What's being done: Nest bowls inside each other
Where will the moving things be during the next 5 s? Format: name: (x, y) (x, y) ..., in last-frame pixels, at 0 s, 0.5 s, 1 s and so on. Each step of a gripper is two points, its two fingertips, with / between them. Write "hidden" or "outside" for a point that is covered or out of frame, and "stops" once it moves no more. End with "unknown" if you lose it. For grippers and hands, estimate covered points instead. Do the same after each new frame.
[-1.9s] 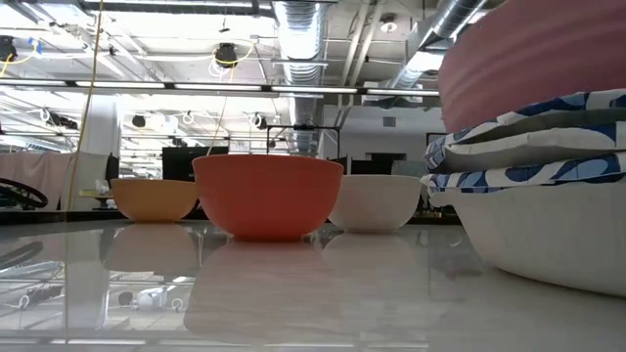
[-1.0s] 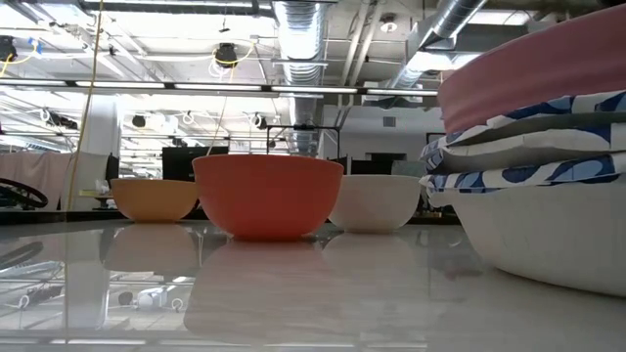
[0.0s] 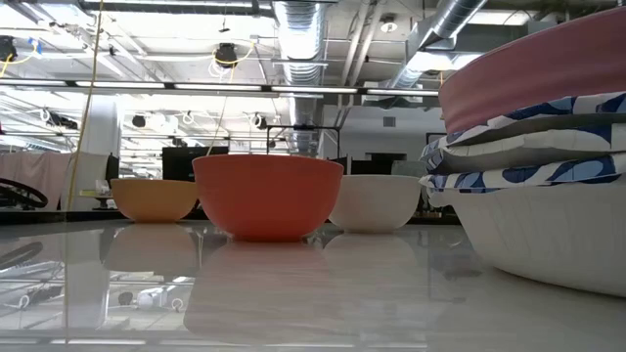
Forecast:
blue bowl: hidden hidden hidden hidden hidden hidden hidden hidden (523, 1) (541, 14) (555, 27)
robot's right gripper: outside outside outside outside outside outside outside outside outside (521, 43)/(520, 45) (547, 72)/(545, 74)

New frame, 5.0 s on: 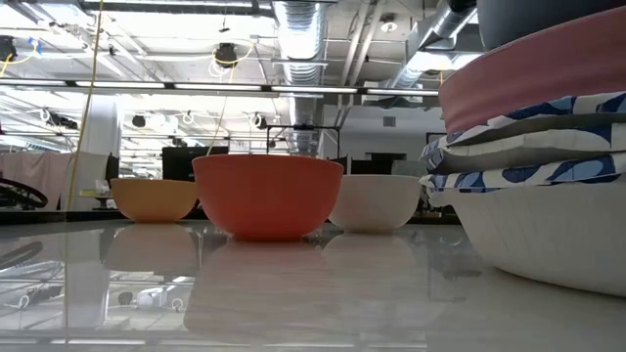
pink bowl: (550, 86) (559, 77) (555, 95) (553, 100) stops
blue bowl: (556, 27) (559, 41) (555, 60) (554, 70) stops
cream bowl: (373, 202) (373, 202) (373, 202) (373, 202) (373, 202) (373, 202) (373, 202) (373, 202) (373, 202) (374, 201) (387, 139)
robot's right gripper: (549, 75)/(547, 77) (540, 106)/(538, 108) (532, 119)/(524, 128) (513, 84)/(495, 110) (387, 88)/(384, 99) (337, 114)/(339, 121) (336, 150)/(335, 154) (356, 160)/(352, 164) (358, 175)/(352, 178) (368, 193)/(362, 195) (368, 199)/(368, 199)

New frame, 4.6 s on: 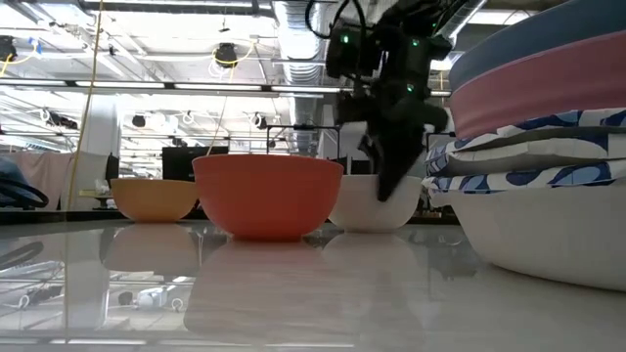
cream bowl: (374, 201) (389, 130) (405, 59) (454, 46) (504, 33) (534, 32) (547, 40) (546, 44) stops
robot's right gripper: (370, 198)/(365, 199) (365, 187)/(365, 187) (394, 59)/(393, 60) outside outside outside outside outside outside outside (326, 76)/(334, 87)

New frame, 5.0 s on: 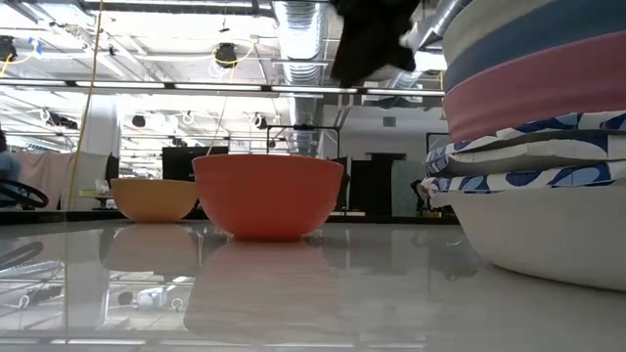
red bowl: (268, 196) (268, 196) (268, 196) (268, 196) (359, 125) (449, 54) (514, 18) (531, 29) stops
robot's left gripper: outside outside outside outside outside outside outside outside (178, 20)/(181, 0) (164, 89)/(174, 84) (171, 137)/(180, 137)
robot's right gripper: (326, 76)/(334, 87) (301, 150)/(311, 158) (296, 159)/(313, 170) (289, 188)/(307, 196) (298, 166)/(299, 166) outside/(417, 1) (555, 22)/(556, 23) (572, 57)/(578, 64) (547, 24)/(561, 47) (515, 6)/(525, 28) outside/(552, 12)

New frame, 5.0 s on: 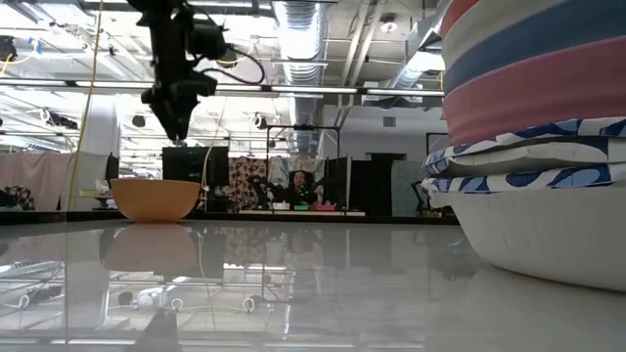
orange bowl: (155, 199) (155, 199) (155, 199) (155, 199) (155, 199) (162, 199) (189, 157) (229, 59) (257, 32) (282, 25) (301, 20)
robot's left gripper: (171, 137)/(180, 137) (162, 161)/(170, 162) (149, 186)/(156, 187) (149, 154)/(155, 157) (139, 175)/(148, 178) (141, 197)/(142, 197) (161, 163)/(161, 163) (201, 74)/(201, 74) (227, 25)/(227, 25) (259, 16)/(259, 16) (268, 7)/(268, 7)
robot's right gripper: outside/(552, 12) outside/(567, 0) outside/(561, 4) outside/(547, 3) outside/(540, 4) outside/(537, 6) (460, 23)/(477, 35) (343, 1)/(359, 13) outside outside (327, 16)/(336, 18)

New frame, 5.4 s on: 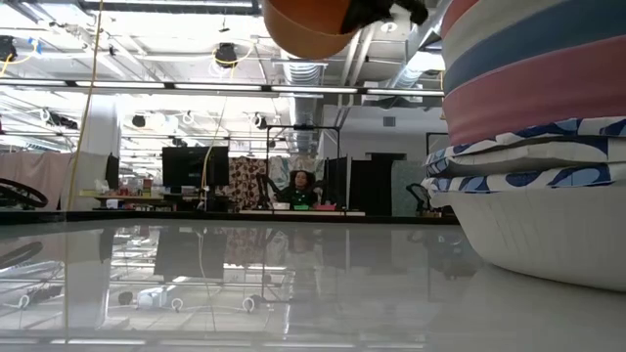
orange bowl: (310, 22) hidden hidden hidden hidden hidden hidden hidden (536, 15) stops
robot's right gripper: (334, 37)/(334, 37) (384, 16)/(385, 17) outside outside outside (602, 18)/(605, 22) (598, 33)/(605, 48) (602, 2)/(618, 47) outside outside outside

